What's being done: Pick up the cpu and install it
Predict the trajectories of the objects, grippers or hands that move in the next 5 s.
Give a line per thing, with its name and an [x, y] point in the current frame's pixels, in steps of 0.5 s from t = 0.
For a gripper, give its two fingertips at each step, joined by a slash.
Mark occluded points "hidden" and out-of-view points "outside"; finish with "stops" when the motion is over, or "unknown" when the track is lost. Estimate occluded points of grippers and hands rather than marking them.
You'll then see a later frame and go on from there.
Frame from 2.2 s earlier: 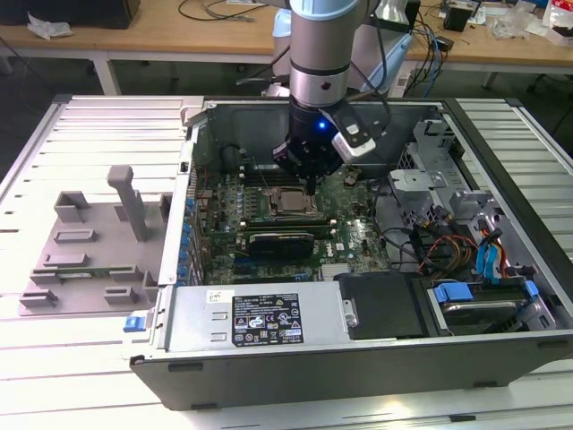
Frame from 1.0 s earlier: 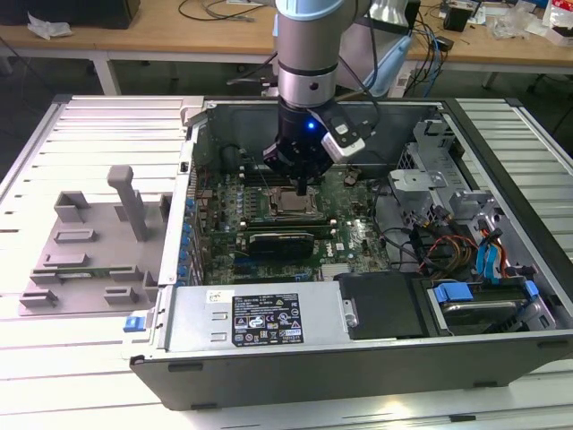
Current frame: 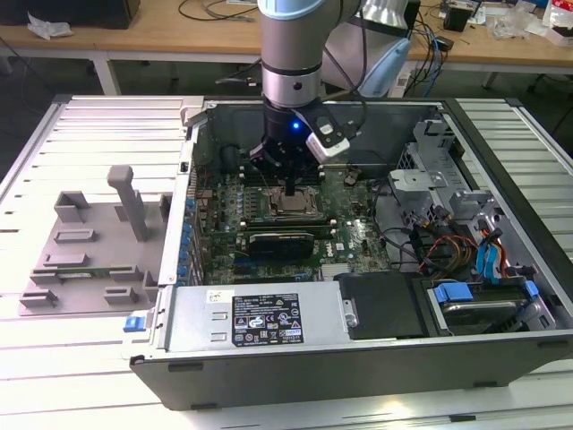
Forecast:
gripper: [289, 194]/[289, 194] [283, 196]/[282, 197] [280, 200]/[279, 200] [277, 202]/[277, 202] stops

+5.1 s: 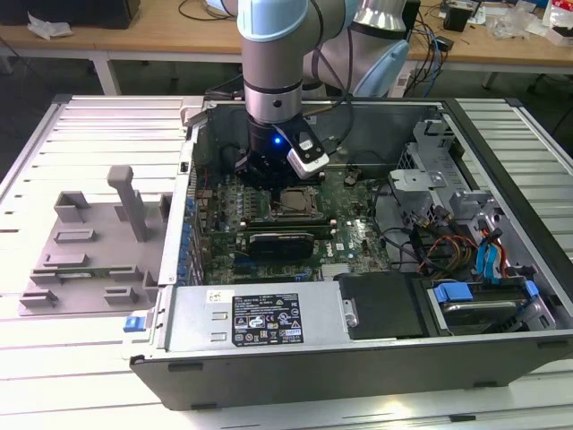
gripper: [276, 204]/[275, 204] [276, 202]/[276, 202] [276, 204]/[276, 204] [276, 206]/[275, 206] [276, 202]/[276, 202] [276, 197]/[276, 197] [288, 197]/[287, 197] [294, 193]/[294, 193] stops

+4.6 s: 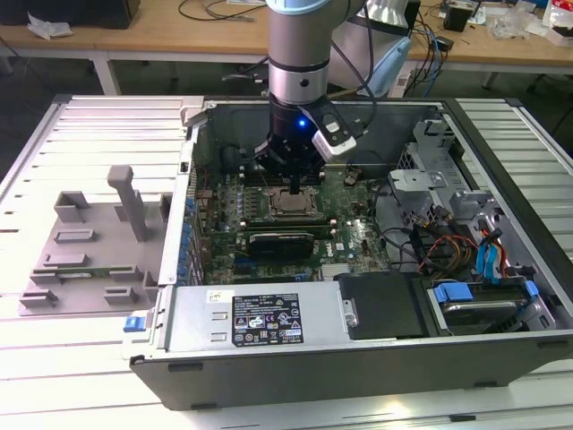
gripper: [294, 193]/[294, 193] [294, 190]/[294, 190] [295, 186]/[295, 186] [295, 184]/[295, 184] [291, 184]/[291, 184] [283, 184]/[282, 184] [283, 179]/[283, 179] [283, 174]/[283, 174] [273, 174]/[272, 174] [259, 175]/[258, 175] [250, 174]/[250, 174]

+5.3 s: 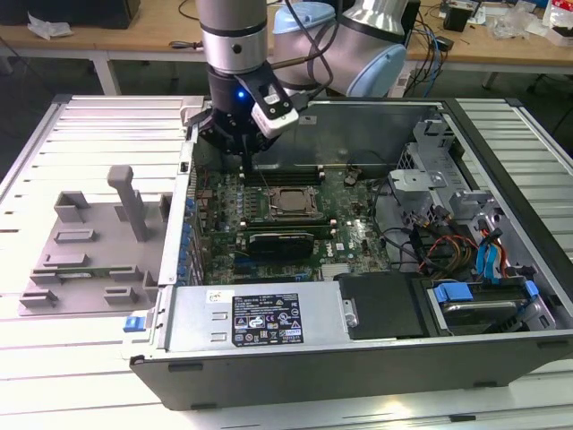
metal CPU socket lever: [261, 175] [261, 175] [261, 175] [261, 175] [261, 175] [265, 173] [279, 176] [286, 178] stops
gripper: [248, 171]/[248, 171] [247, 161]/[247, 161] [247, 163]/[247, 163] [247, 163]/[247, 163] [247, 162]/[247, 162] [257, 164]/[257, 164] [265, 164]/[265, 164] [276, 165]/[275, 165] [287, 165]/[286, 165] [288, 166]/[288, 166] [289, 170]/[289, 170]

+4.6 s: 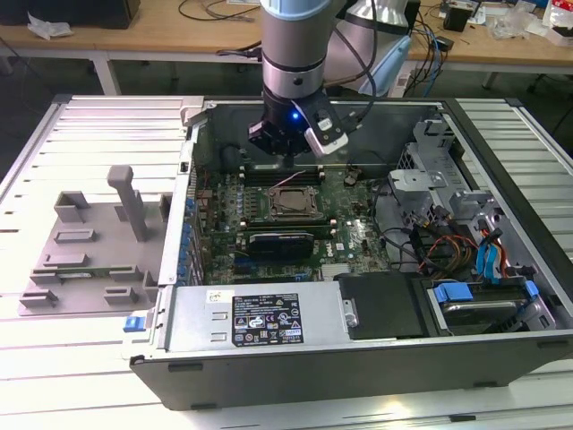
gripper: [288, 166]/[288, 166] [289, 171]/[289, 171] [289, 172]/[289, 172] [289, 173]/[288, 173] [289, 175]/[289, 175] stops

